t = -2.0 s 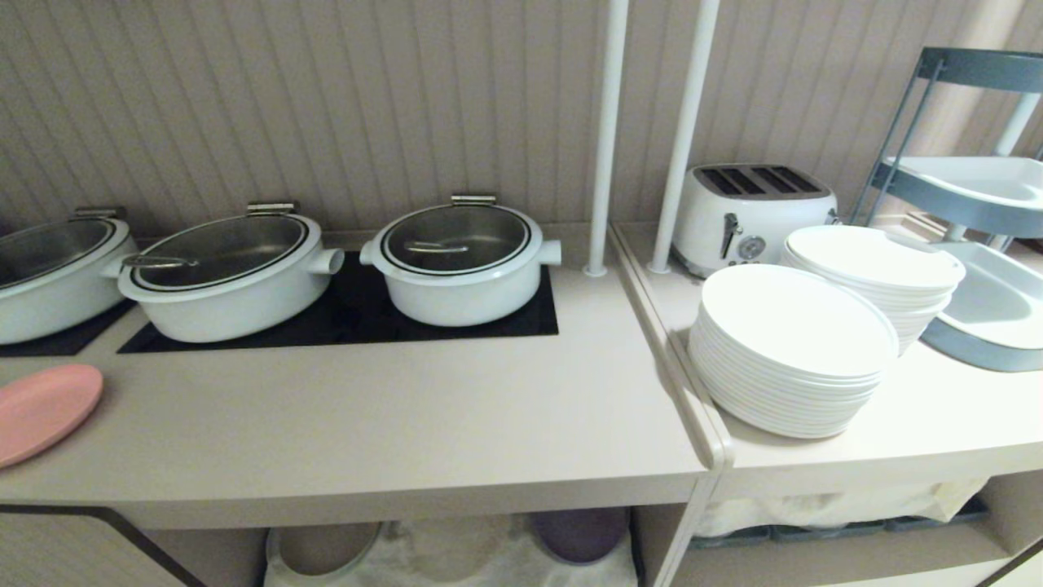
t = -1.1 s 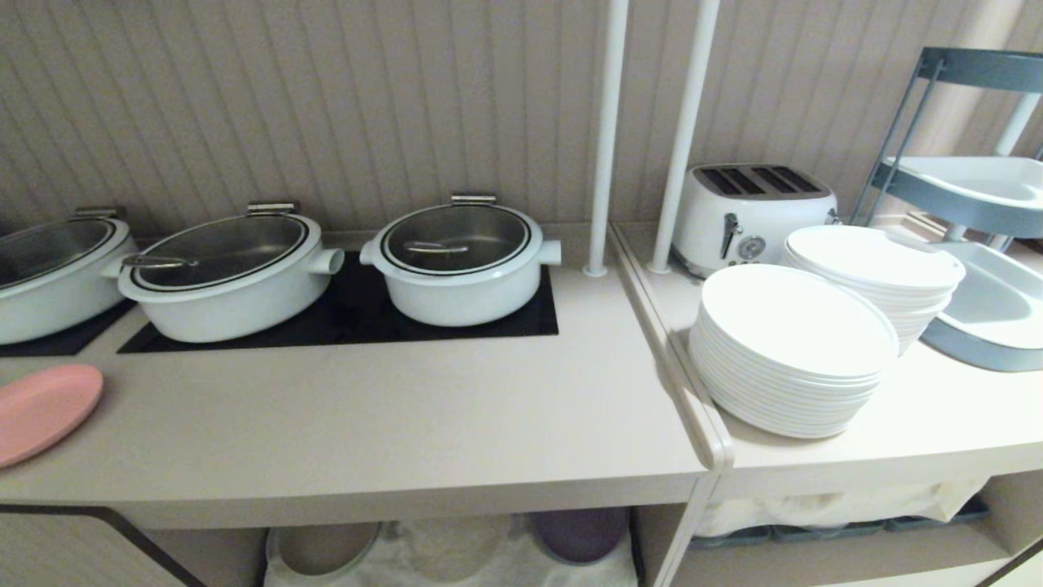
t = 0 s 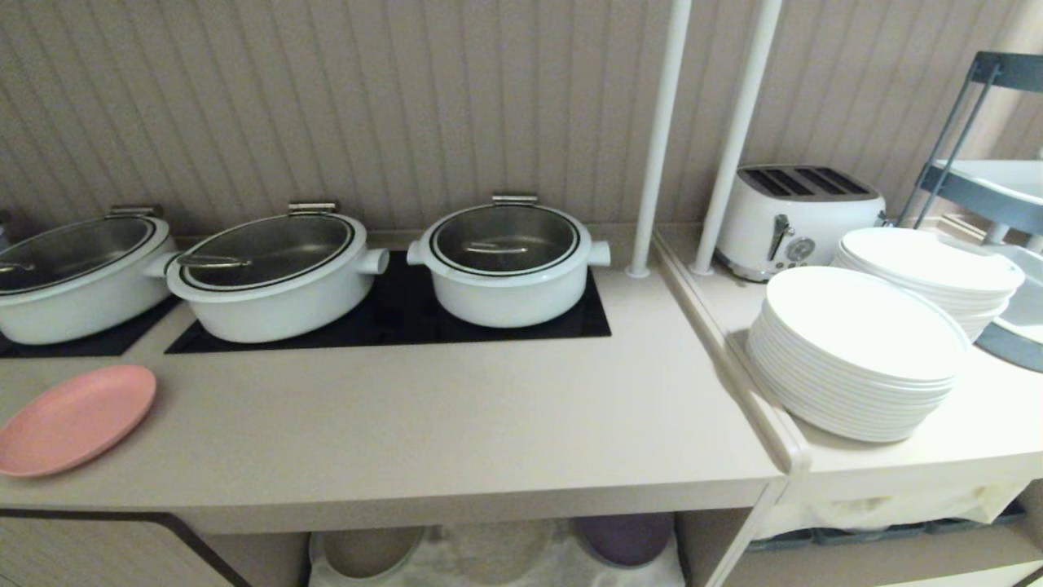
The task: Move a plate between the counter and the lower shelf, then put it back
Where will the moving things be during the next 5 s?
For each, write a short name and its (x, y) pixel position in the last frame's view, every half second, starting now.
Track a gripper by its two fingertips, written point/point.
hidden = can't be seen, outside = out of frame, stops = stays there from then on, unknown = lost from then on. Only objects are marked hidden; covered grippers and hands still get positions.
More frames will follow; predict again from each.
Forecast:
pink plate: (73, 421) (132, 425) (161, 426) stops

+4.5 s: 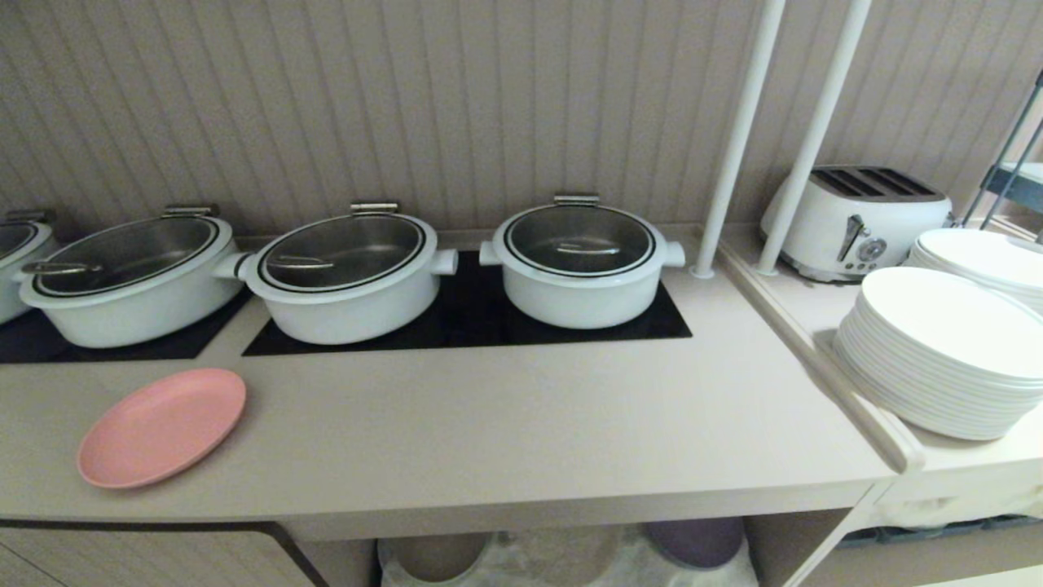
robot's left gripper: outside outside (18, 374)/(23, 372) (77, 378)/(81, 377) (88, 375)/(91, 374) (75, 409)/(78, 408) (69, 435)/(72, 434) (49, 451)/(92, 434) (31, 451)/(104, 421) (23, 460)/(107, 430) (47, 460)/(131, 430)

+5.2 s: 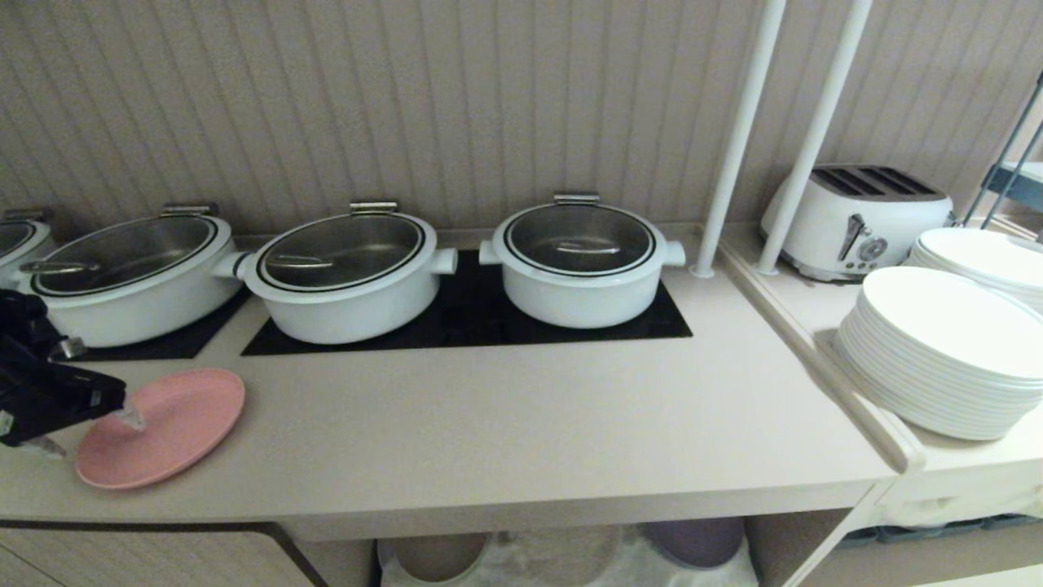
pink plate: (163, 427) (163, 427) (163, 427) (160, 427) (169, 421) (179, 414) (189, 409) (201, 408) (210, 409) (219, 409) (218, 436)
robot's left gripper: (54, 458)/(139, 428) (63, 457)/(149, 426) (66, 461)/(151, 429) (70, 462)/(154, 430) (89, 449)/(133, 433) (106, 441)/(115, 438) (108, 433)/(117, 430) (119, 412)/(121, 410) (125, 415)/(128, 413) (129, 420)/(131, 418) (120, 437)/(123, 435)

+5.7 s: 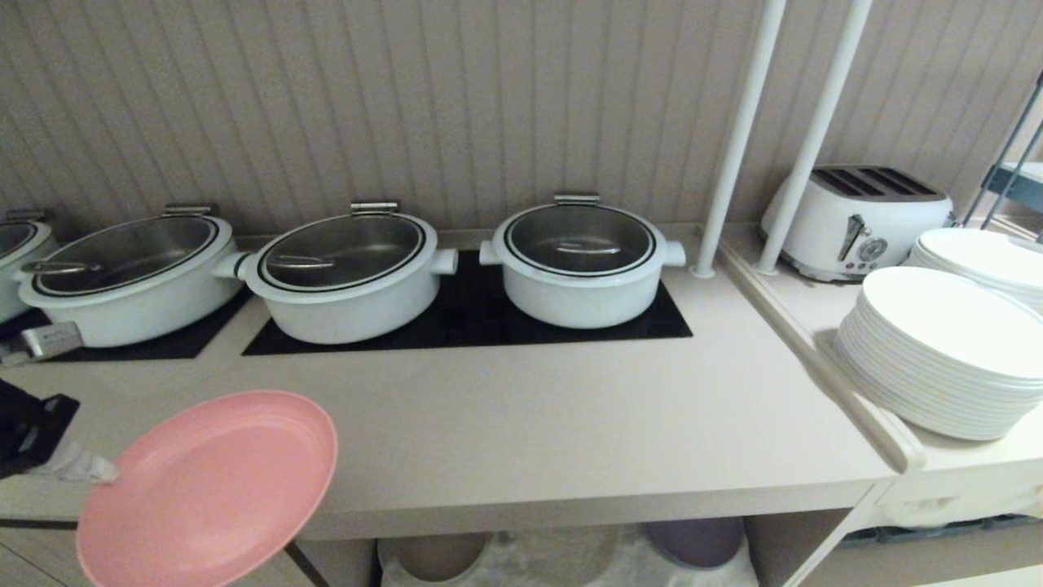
pink plate: (209, 494) (214, 545) (240, 554) (262, 573) (292, 574) (320, 584) (331, 585) stops
robot's left gripper: (106, 481)/(109, 481) (117, 529)/(119, 529) (142, 535)/(144, 536) (160, 553)/(161, 554) (213, 528)/(215, 528) (229, 558)/(231, 559) outside stops

